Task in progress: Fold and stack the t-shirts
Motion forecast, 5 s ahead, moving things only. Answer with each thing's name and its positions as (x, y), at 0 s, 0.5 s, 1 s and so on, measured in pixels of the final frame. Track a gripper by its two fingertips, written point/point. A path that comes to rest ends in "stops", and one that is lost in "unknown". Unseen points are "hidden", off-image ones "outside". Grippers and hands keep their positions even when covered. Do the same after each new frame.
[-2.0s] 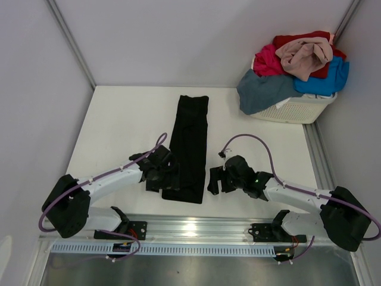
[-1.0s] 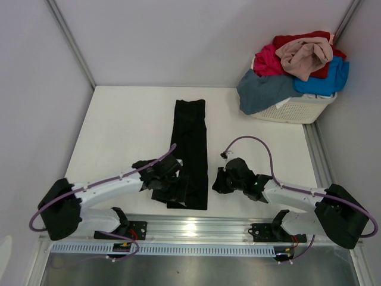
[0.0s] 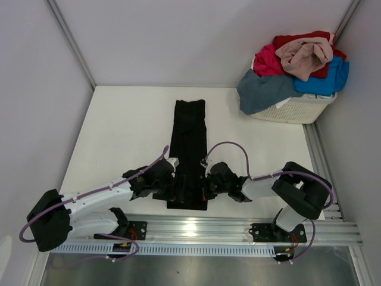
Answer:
robot's left gripper: (170, 198)/(187, 200) (177, 189)/(190, 194) (177, 196)/(191, 198) (177, 204)/(190, 204) (172, 198)/(183, 200) (172, 201)/(187, 201) (170, 200)/(185, 200) (165, 198)/(180, 199) (162, 204)/(178, 203) (166, 204)/(181, 203) (170, 206)/(183, 204)
robot's right gripper: (192, 197)/(192, 197) (193, 198)/(193, 198) (189, 190)/(189, 190) (193, 197)/(193, 197) (196, 196)/(196, 196) (189, 194)/(189, 194) (192, 192)/(192, 192) (194, 187)/(198, 185) (204, 198)/(215, 193) (205, 202)/(214, 200) (206, 207)/(209, 207)

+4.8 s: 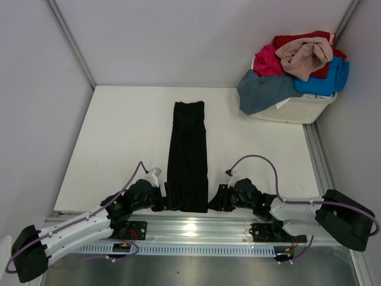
black t-shirt: (188, 159) (188, 159) (188, 159) (187, 158) (186, 152) (186, 142) (186, 138) (187, 132) (188, 127) stops
robot's left gripper: (170, 205)/(183, 203) (172, 206)/(184, 205) (178, 210)/(178, 210) (178, 204)/(178, 204) (179, 184)/(179, 184) (177, 159)/(177, 159) (185, 141)/(185, 141) (184, 138)/(188, 137) (171, 131)/(180, 127) (165, 138)/(180, 131) (166, 155)/(182, 149)
robot's right gripper: (207, 206)/(210, 206) (200, 206)/(204, 206) (199, 205)/(199, 205) (202, 196)/(202, 196) (204, 175)/(204, 175) (199, 151)/(199, 151) (200, 136)/(200, 136) (197, 128)/(197, 128) (198, 121)/(202, 120) (197, 127)/(213, 125) (203, 144)/(219, 143)

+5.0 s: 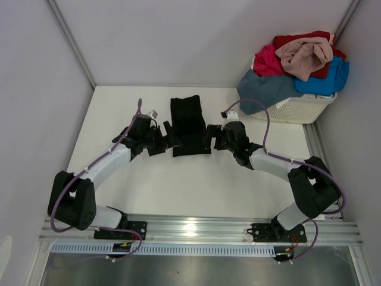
black t-shirt: (189, 127) (189, 127) (189, 128) (188, 136) (190, 157) (197, 170) (197, 170) (195, 167) stops
robot's left gripper: (166, 151)/(181, 144) (170, 164)/(185, 156) (176, 157)/(186, 151) (185, 165)/(185, 165) (184, 194)/(184, 194) (173, 206)/(184, 204) (168, 193)/(183, 191) (154, 173)/(173, 168) (156, 173)/(175, 170) (167, 186)/(184, 186) (182, 196)/(197, 196)
robot's right gripper: (202, 140)/(219, 139) (201, 153)/(215, 152) (200, 150)/(206, 150) (205, 157)/(205, 157) (212, 180)/(212, 180) (216, 187)/(227, 185) (210, 164)/(215, 163) (193, 157)/(193, 156) (187, 150)/(195, 148) (202, 170)/(214, 167) (212, 179)/(223, 176)

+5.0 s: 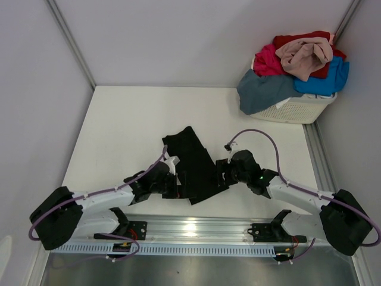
black t-shirt: (194, 166) (194, 166) (193, 166) (193, 166) (192, 166) (191, 166) (186, 164) (181, 162) (179, 161) (179, 160) (184, 161)
robot's left gripper: (181, 196)/(196, 195) (195, 199)/(208, 199) (194, 202)/(201, 202) (200, 202)/(200, 202) (196, 203)/(196, 203) (189, 203)/(189, 203) (189, 194)/(189, 194) (184, 181)/(184, 181) (183, 175)/(183, 175) (193, 175)/(193, 175) (209, 171)/(209, 171)
robot's right gripper: (211, 179)/(223, 176) (221, 188)/(226, 187) (222, 187)/(222, 187) (218, 188)/(227, 186) (218, 187)/(229, 186) (221, 188)/(221, 188) (215, 173)/(215, 173) (204, 158)/(204, 158) (196, 144)/(196, 144) (202, 139)/(202, 139) (208, 137)/(208, 137)

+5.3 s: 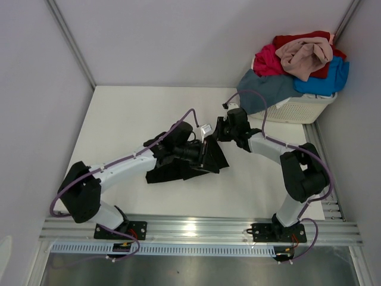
black t-shirt: (187, 161) (187, 161) (187, 161) (188, 161) (188, 160) (190, 158) (195, 154) (191, 153) (187, 152) (185, 152) (184, 151)
robot's left gripper: (217, 172)/(219, 172) (207, 173)/(211, 173) (191, 171)/(195, 170) (188, 173)/(192, 172) (189, 172)/(192, 171) (187, 170)/(190, 169) (188, 172)/(190, 171) (191, 171)/(193, 171) (192, 171)/(194, 170) (190, 172)/(192, 172) (193, 170)/(195, 169)
robot's right gripper: (213, 135)/(216, 135) (212, 131)/(225, 131) (216, 149)/(229, 149) (213, 156)/(223, 156) (216, 157)/(216, 157) (220, 151)/(220, 151) (224, 146)/(224, 146) (213, 139)/(213, 139) (190, 149)/(190, 149) (187, 149)/(187, 149) (190, 140)/(190, 140)

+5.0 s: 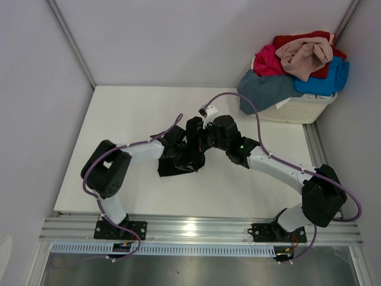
black t-shirt: (184, 151) (182, 152) (176, 150) (173, 152) (176, 157) (188, 151) (201, 145) (200, 139) (199, 140) (195, 143) (190, 145)
robot's left gripper: (193, 170)/(195, 169) (193, 171)/(196, 170) (177, 165)/(180, 164) (155, 148)/(166, 143) (152, 152)/(163, 147) (155, 152)/(166, 147) (159, 153)/(170, 149) (153, 154)/(164, 149) (147, 156)/(158, 151) (149, 155)/(160, 151) (162, 146)/(172, 142)
robot's right gripper: (190, 140)/(190, 140) (182, 147)/(182, 147) (173, 144)/(173, 144) (181, 150)/(181, 150) (186, 144)/(186, 144) (229, 130)/(229, 130) (221, 131)/(221, 131) (193, 140)/(193, 140) (192, 151)/(192, 151) (180, 155)/(192, 144) (185, 138)/(193, 132)

